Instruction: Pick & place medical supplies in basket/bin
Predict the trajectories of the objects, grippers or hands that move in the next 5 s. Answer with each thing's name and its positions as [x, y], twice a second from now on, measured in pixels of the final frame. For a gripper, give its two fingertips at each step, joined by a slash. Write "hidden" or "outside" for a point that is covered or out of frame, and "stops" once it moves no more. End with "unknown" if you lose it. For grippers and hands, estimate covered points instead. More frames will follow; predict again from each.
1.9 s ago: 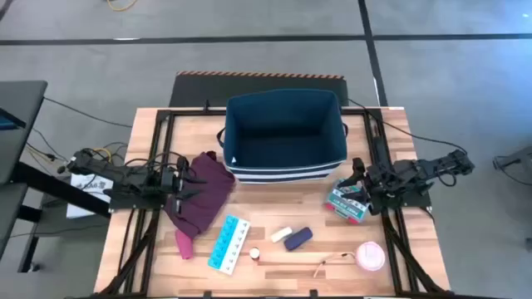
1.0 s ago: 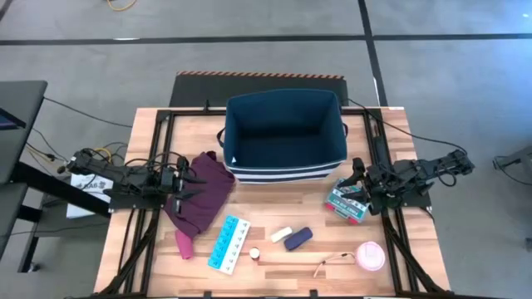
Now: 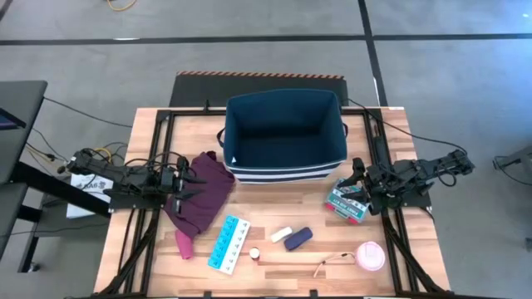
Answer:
right gripper: [337, 186]/[340, 196] [337, 186]/[340, 196] [337, 186]/[340, 196] [337, 186]/[340, 196] [337, 186]/[340, 196] [337, 186]/[340, 196] [337, 186]/[340, 196] [337, 186]/[340, 196] [337, 185]/[340, 195] [346, 172]/[349, 183] [360, 151]/[363, 163]

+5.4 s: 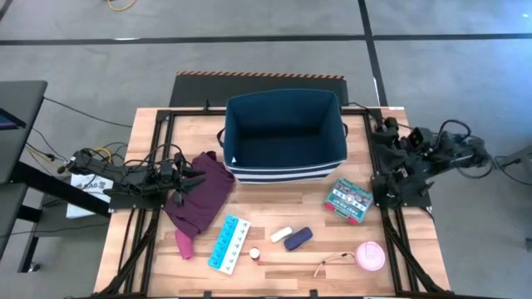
right gripper: [371, 135]/[375, 147] [353, 181]/[359, 195] [343, 223]/[358, 238] [343, 204]/[363, 223] [337, 193]/[357, 213] [335, 192]/[354, 214] stops

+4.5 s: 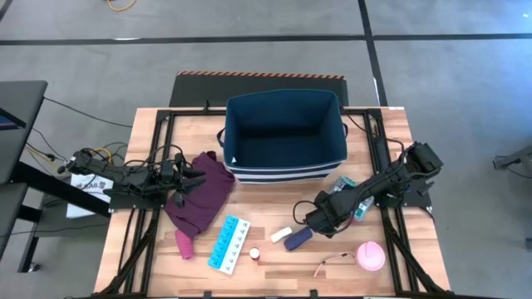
teal first aid kit: [350, 199] [350, 199] [350, 198] [349, 197] [349, 196] [335, 211] [296, 210] [268, 159] [264, 131] [261, 132] [256, 124]
blue striped fabric basket: [284, 136] [284, 136] [284, 136] [284, 136] [284, 136] [284, 136] [284, 136] [284, 136] [284, 136] [286, 125] [289, 103]
right gripper: [338, 193]/[352, 211] [338, 193]/[352, 211] [338, 192]/[352, 210] [338, 191]/[352, 209] [338, 190]/[352, 208] [325, 206]/[338, 224] [294, 209]/[299, 227] [272, 164]/[271, 181] [267, 131]/[265, 148] [262, 127]/[261, 143] [257, 119]/[255, 133]

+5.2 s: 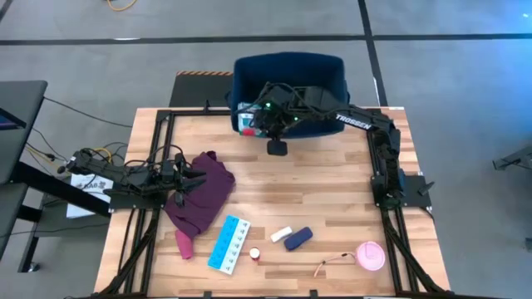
teal first aid kit: [254, 119] [259, 134] [258, 130] [282, 131] [283, 131] [284, 133] [283, 135] [282, 138] [282, 138] [282, 138] hidden
blue striped fabric basket: [289, 96] [289, 105] [286, 100] [285, 101] [285, 101] [285, 102] [284, 105] stops
left gripper: [206, 172]/[206, 179] [206, 172]/[206, 179] [206, 172]/[206, 179] [206, 170]/[206, 177] [206, 169]/[206, 177] [206, 169]/[206, 177] [206, 169]/[206, 177] [206, 170]/[206, 177] [205, 172]/[205, 179] [200, 177]/[199, 184] [218, 191]/[216, 199]
right gripper: [255, 114]/[253, 126] [266, 123]/[264, 136] [265, 117]/[263, 130] [278, 88]/[274, 102] [266, 89]/[263, 101] [257, 97]/[254, 106] [249, 105]/[248, 111] [245, 109]/[245, 114] [248, 105]/[249, 112] [266, 122]/[269, 133] [252, 157]/[254, 165]

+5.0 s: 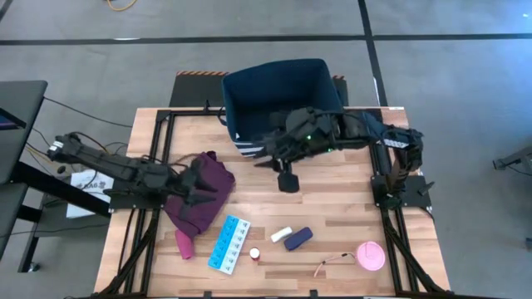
left gripper: [218, 191]/[216, 199] [232, 212]/[229, 220] [241, 221]/[236, 229] [229, 208]/[225, 217] [207, 186]/[205, 196] [208, 183]/[205, 193] stops
right gripper: [252, 157]/[254, 165] [255, 165]/[256, 176] [263, 187]/[265, 200] [278, 218]/[283, 234] [288, 227]/[294, 245] [291, 230]/[299, 248] [293, 231]/[300, 247] [293, 233]/[299, 245] [293, 233]/[298, 244] [286, 232]/[290, 243] [283, 199]/[286, 210]

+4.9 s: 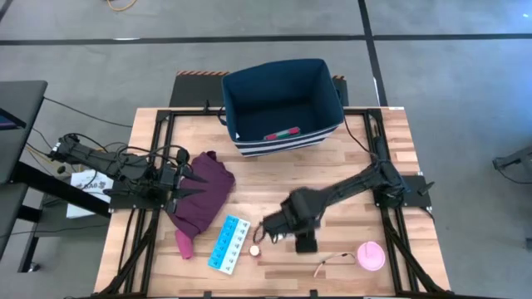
left gripper: [209, 182]/[206, 191] [209, 182]/[206, 191] [209, 181]/[207, 190] [209, 181]/[207, 190] [210, 179]/[208, 188] [209, 183]/[208, 191] [208, 189]/[206, 198] [207, 196]/[204, 204] stops
right gripper: [283, 218]/[288, 228] [283, 123]/[281, 135] [281, 106]/[279, 116] [280, 106]/[276, 118] [281, 104]/[276, 119] [275, 129]/[272, 144] [265, 175]/[264, 192] [255, 222]/[256, 240] [251, 242]/[253, 260] stops

